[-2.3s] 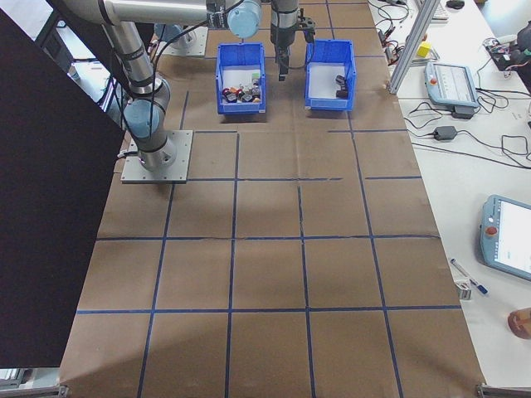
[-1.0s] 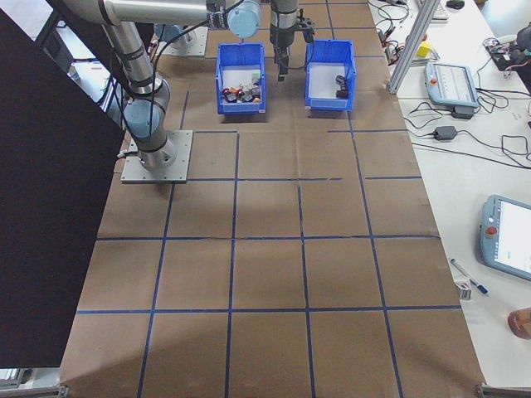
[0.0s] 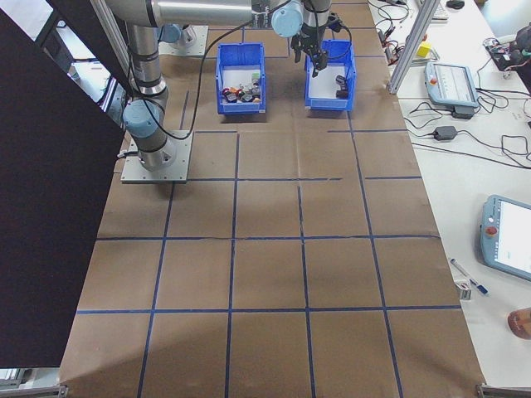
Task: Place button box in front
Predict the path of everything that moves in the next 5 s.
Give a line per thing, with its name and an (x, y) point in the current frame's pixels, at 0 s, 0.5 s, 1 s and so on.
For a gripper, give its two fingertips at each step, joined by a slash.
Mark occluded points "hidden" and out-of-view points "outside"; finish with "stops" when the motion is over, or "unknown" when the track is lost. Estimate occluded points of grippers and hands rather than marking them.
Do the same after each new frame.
blue bin with buttons: (241, 78) (241, 78) (241, 78) (241, 78) (241, 78) (241, 78) (242, 78) (244, 79) (247, 79) (267, 70) (288, 62)
blue bin with dark cylinders: (330, 75) (330, 75) (330, 75) (331, 75) (331, 75) (332, 75) (337, 84) (348, 101) (358, 118) (346, 131) (335, 145)
robot's left gripper: outside outside/(258, 6) (230, 8)/(245, 17) (219, 25)/(237, 31) (219, 47)/(239, 48) (213, 55)/(233, 56) (214, 62)/(232, 63) (219, 72)/(229, 73) (229, 71)/(229, 71) (237, 66)/(237, 66) (260, 58)/(260, 58)
robot's right gripper: (298, 63)/(314, 77) (311, 52)/(333, 59) (306, 43)/(327, 46) (298, 52)/(318, 55) (303, 68)/(312, 69) (310, 67)/(311, 67) (315, 63)/(316, 63) (329, 75)/(330, 75) (331, 107)/(332, 107) (313, 129)/(314, 129) (299, 141)/(301, 141)

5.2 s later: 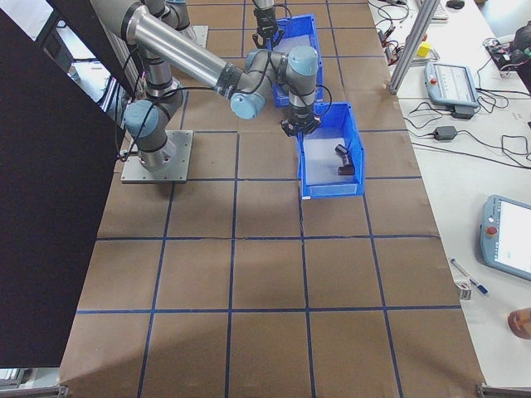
blue bin with buttons: (296, 58) (314, 65) (330, 72) (331, 75) (333, 77) (333, 80) (331, 82) stops
blue bin with dark cylinders: (330, 150) (328, 149) (327, 148) (327, 148) (327, 148) (327, 148) (327, 148) (321, 147) (307, 147) (294, 147) (281, 140)
robot's left gripper: (272, 58)/(272, 58) (298, 64)/(298, 64) (305, 71)/(305, 71) (310, 73)/(310, 73) (311, 74)/(311, 74) (306, 76)/(311, 76) (297, 74)/(316, 73) (294, 62)/(314, 60) (275, 29)/(296, 29) outside/(267, 4) outside/(242, 0)
robot's right gripper: (299, 141)/(300, 141) (298, 138)/(300, 138) (297, 138)/(299, 138) (297, 139)/(299, 139) (297, 139)/(299, 138) (297, 139)/(298, 139) (297, 139)/(298, 138) (297, 139)/(298, 138) (288, 138)/(289, 138) (267, 137)/(269, 137) (253, 131)/(255, 131)

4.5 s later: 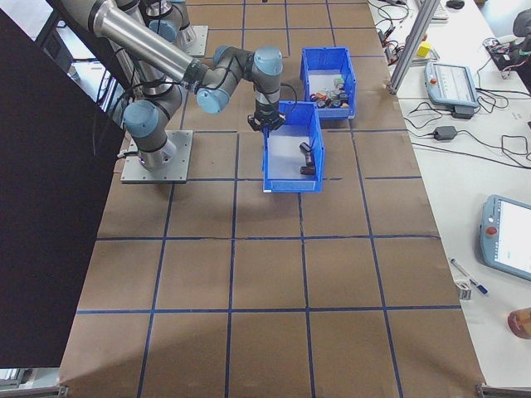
blue bin with dark cylinders: (293, 147) (281, 140) (269, 132) (264, 117) (259, 101) (255, 86) (253, 88) stops
robot's left gripper: outside/(265, 3) outside/(242, 0) outside outside outside stops
robot's right gripper: (266, 137)/(268, 137) (252, 131)/(254, 131) (244, 120)/(246, 120) (236, 101)/(238, 101) (234, 86)/(236, 86) (233, 81)/(235, 81) (222, 80)/(241, 79) (226, 74)/(246, 73) (238, 59)/(259, 61) (263, 61)/(281, 70) (283, 61)/(292, 76)

